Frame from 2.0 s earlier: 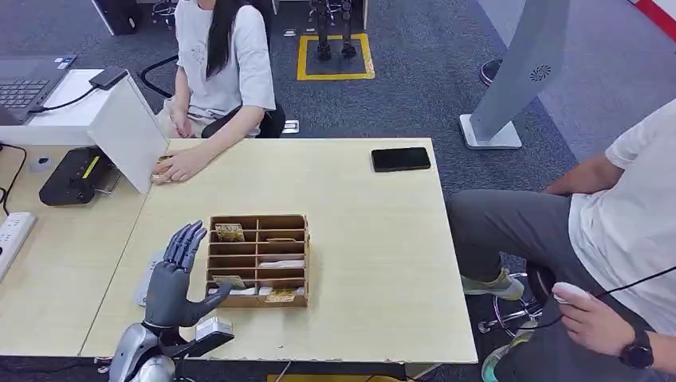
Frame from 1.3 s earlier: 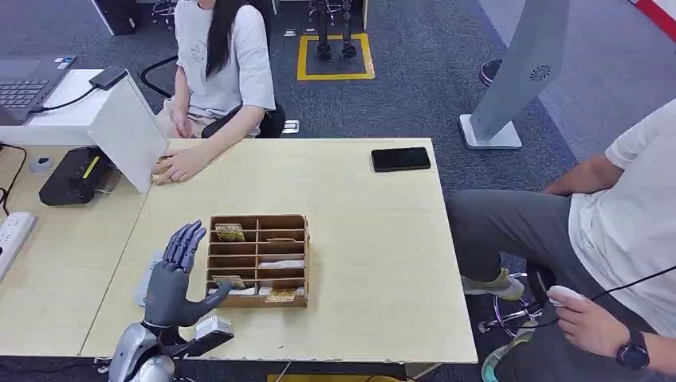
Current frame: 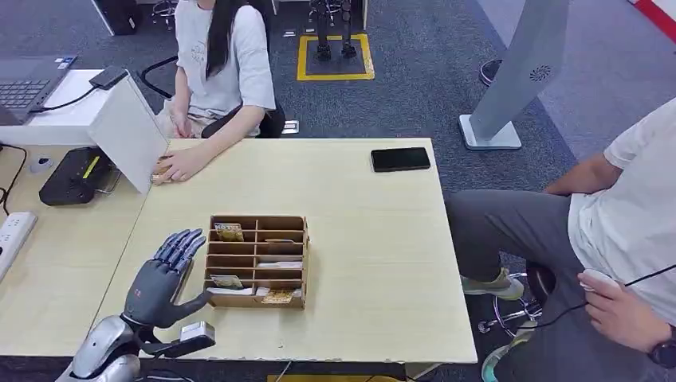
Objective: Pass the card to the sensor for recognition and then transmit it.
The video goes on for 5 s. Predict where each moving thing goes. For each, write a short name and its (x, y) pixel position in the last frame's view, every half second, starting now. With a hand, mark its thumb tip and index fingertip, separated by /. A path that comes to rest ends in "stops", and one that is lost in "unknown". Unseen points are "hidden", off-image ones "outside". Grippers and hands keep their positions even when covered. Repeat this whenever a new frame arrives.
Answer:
white handheld controller: (599, 282) (615, 279) (616, 280) (613, 279) (609, 279) (605, 279) (602, 279) (598, 279) (594, 280) (591, 282) (589, 282)
left robot hand: (209, 293)/(204, 237) (210, 292)/(205, 231) (207, 297)/(207, 234) (198, 303)/(209, 241) (196, 305)/(213, 244) (196, 303)/(219, 245) (199, 306)/(223, 249) (202, 310)/(230, 256) stops
woman's reaching hand (right in image): (165, 154)/(155, 166) (165, 154)/(155, 166) (165, 154)/(155, 166) (165, 154)/(155, 166) (164, 154)/(155, 166) (164, 154)/(154, 168) (177, 161)/(171, 174) (238, 214)/(253, 219) (234, 216)/(249, 223) (231, 218)/(244, 227) (229, 219)/(241, 229)
woman's resting hand (left in image): (190, 129)/(187, 137) (190, 129)/(187, 137) (190, 129)/(187, 137) (190, 129)/(187, 137) (190, 129)/(187, 137) (190, 129)/(187, 137) (190, 129)/(187, 137) (191, 129)/(188, 137) (186, 130)/(182, 138) (181, 131)/(176, 140) (178, 132)/(172, 140)
man's hand (right): (591, 273)/(579, 276) (609, 271)/(595, 273) (610, 272)/(596, 273) (607, 272)/(593, 272) (604, 271)/(589, 272) (601, 271)/(586, 272) (597, 272)/(582, 273) (593, 273)/(578, 274) (588, 275)/(573, 276) (584, 276)/(569, 278) (582, 276)/(567, 278)

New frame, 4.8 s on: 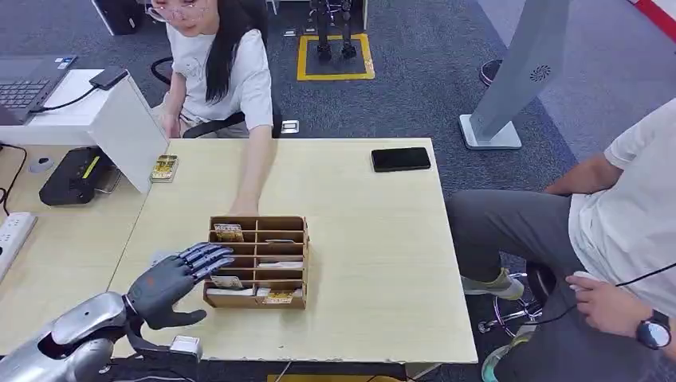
yellow printed card: (227, 284) (225, 283) (224, 282) (223, 282) (221, 282) (219, 283) (214, 287) (208, 289) stops
wooden card organizer: (257, 262) (255, 261) (253, 260) (252, 260) (251, 260) (249, 262) (245, 266) stops
left robot hand: (205, 313)/(233, 259) (204, 311)/(231, 256) (203, 308)/(229, 254) (204, 309)/(230, 255) (205, 310)/(231, 255) (206, 310)/(232, 259) (208, 294)/(222, 273) (208, 286)/(215, 283) stops
woman's reaching hand (right in image): (229, 219)/(241, 229) (229, 219)/(240, 228) (229, 218)/(240, 228) (228, 218)/(239, 228) (227, 217)/(238, 228) (225, 218)/(236, 230) (222, 222)/(232, 233) stops

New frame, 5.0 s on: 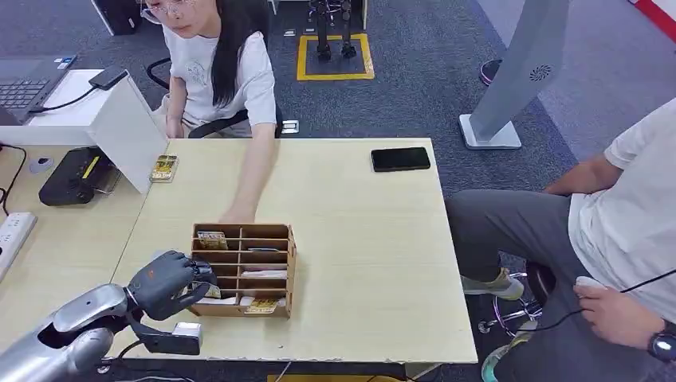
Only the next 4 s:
yellow printed card: (207, 290) (205, 289) (205, 289) (175, 277) (155, 263) (154, 250) (154, 245) (156, 231) (158, 211)
white handheld controller: (593, 288) (601, 292) (613, 293) (623, 293) (631, 292) (633, 291) (630, 291) (628, 294) (626, 299)
left robot hand: (208, 286)/(215, 284) (206, 285)/(212, 282) (206, 285)/(212, 282) (180, 262)/(188, 261) (158, 241)/(168, 242) (148, 230)/(159, 232) (146, 228)/(157, 230) (142, 216)/(154, 217) (138, 196)/(151, 196)
woman's reaching hand (right in image): (218, 224)/(228, 236) (218, 224)/(227, 235) (218, 223)/(227, 235) (217, 223)/(227, 235) (210, 218)/(211, 224) (192, 215)/(181, 217) (174, 229)/(167, 240) (168, 222)/(163, 236) (171, 202)/(166, 214)
man's hand (right): (587, 283)/(574, 288) (597, 288)/(583, 293) (608, 289)/(595, 294) (618, 288)/(603, 294) (625, 287)/(610, 293) (626, 286)/(611, 291) (624, 286)/(608, 291) (622, 288)/(606, 294) (620, 292)/(604, 300)

